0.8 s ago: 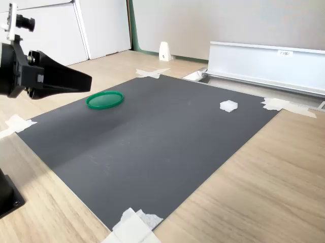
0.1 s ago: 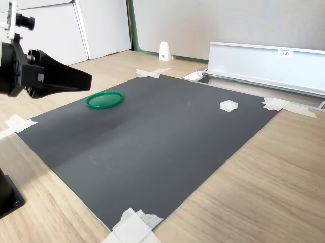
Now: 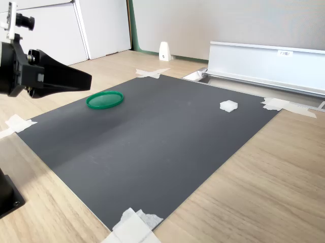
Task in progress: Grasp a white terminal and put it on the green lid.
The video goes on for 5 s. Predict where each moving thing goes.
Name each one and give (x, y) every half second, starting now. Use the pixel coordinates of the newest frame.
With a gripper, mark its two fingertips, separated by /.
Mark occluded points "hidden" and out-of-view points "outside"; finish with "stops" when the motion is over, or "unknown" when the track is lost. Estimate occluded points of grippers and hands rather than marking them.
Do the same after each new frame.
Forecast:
white terminal block: (229, 106) (229, 106) (229, 106) (229, 106) (229, 106) (229, 106) (229, 106) (229, 106) (229, 106) (230, 106) (211, 85)
gripper: (87, 78)/(87, 78) (85, 25)/(85, 25) outside outside outside (212, 46)/(244, 56) (221, 67)/(251, 77) (217, 86)/(245, 98) (218, 96)/(243, 108) (223, 101)/(241, 109) (217, 93)/(232, 97)

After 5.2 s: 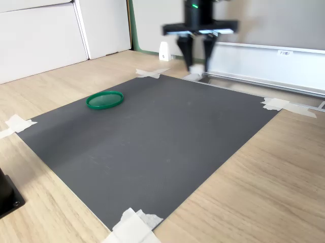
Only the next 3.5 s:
white terminal block: (197, 70) (116, 67) (106, 90) (106, 94) stops
gripper: (188, 64)/(203, 65) (110, 65)/(124, 63) (98, 91)/(113, 89) (96, 93)/(115, 89) (102, 33)/(128, 24) outside outside (80, 60)/(80, 60)

